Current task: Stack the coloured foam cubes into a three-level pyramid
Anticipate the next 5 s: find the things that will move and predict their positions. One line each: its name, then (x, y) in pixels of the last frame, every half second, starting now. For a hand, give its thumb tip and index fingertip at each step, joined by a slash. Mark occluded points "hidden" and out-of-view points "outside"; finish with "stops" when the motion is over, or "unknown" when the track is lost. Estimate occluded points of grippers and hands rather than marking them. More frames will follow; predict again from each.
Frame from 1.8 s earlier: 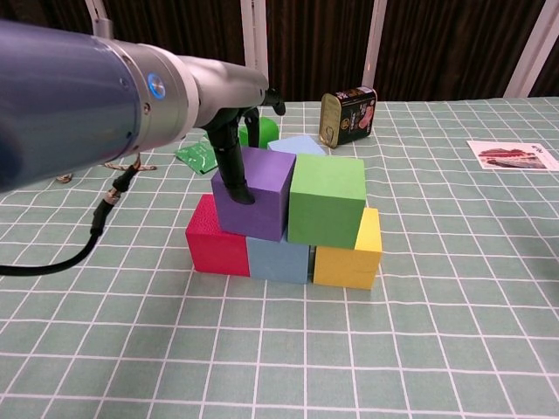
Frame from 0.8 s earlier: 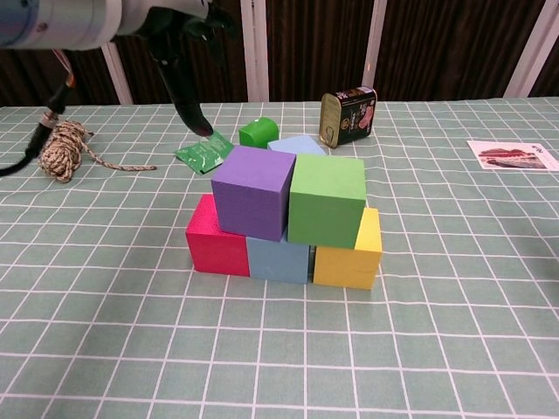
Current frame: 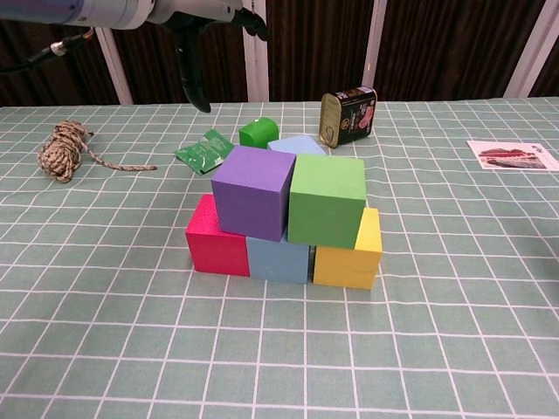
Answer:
light blue foam cube: (296, 163) (296, 163) (296, 163) (296, 163) (294, 164) (288, 159) (266, 142) (188, 129) (101, 150) (69, 188) (72, 212)
left robot hand: (206, 110)/(264, 38) (212, 124)/(292, 78) (229, 152)/(306, 114) (245, 160)/(320, 128) (260, 163)/(315, 138) (258, 159)/(293, 135) (239, 147)/(272, 113) (163, 135)/(194, 94) (70, 157)/(105, 112) (36, 199)/(68, 149) (40, 223)/(74, 168)

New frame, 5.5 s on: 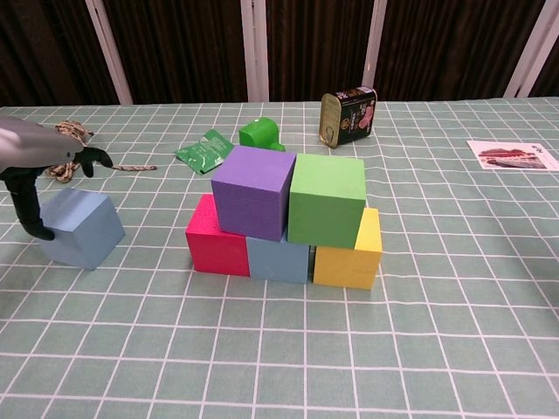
light blue foam cube: (80, 228) (79, 228) (78, 227) (77, 227) (78, 218) (98, 162) (159, 100) (243, 95) (286, 111) (303, 121) (303, 126)
left robot hand: (49, 236)/(89, 175) (57, 234)/(107, 183) (48, 235)/(104, 189) (43, 236)/(96, 193) (50, 225)/(94, 183) (71, 167)/(112, 124) (137, 101)/(175, 58) (227, 92)/(262, 50) (274, 106)/(306, 65) (292, 115)/(322, 74) (292, 119)/(324, 78)

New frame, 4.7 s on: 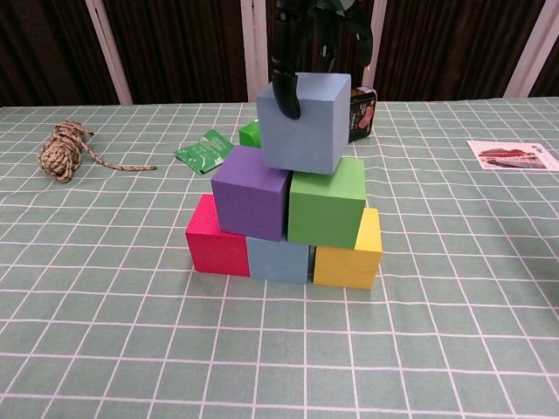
light blue foam cube: (305, 122) (301, 128) (290, 133) (292, 127) (292, 134) stops
left robot hand: (293, 116)/(325, 75) (291, 121)/(324, 80) (279, 127)/(313, 86) (283, 121)/(314, 79) (284, 129)/(314, 86) (286, 129)/(315, 85) (288, 132)/(316, 87) (287, 135)/(315, 89) (287, 134)/(315, 88) (286, 134)/(317, 86) (279, 134)/(318, 83)

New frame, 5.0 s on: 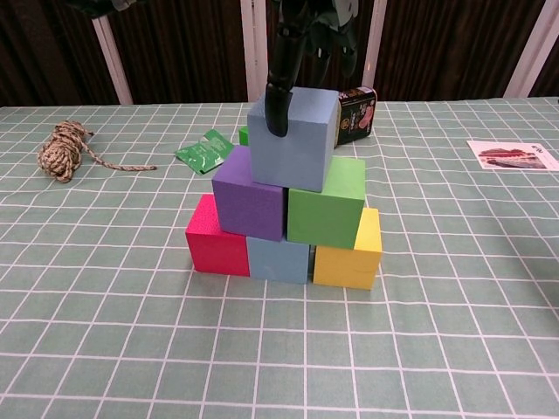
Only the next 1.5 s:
left robot hand: (279, 134)/(318, 83) (285, 99)/(331, 31) (202, 19)/(249, 0) (38, 60)/(61, 0)

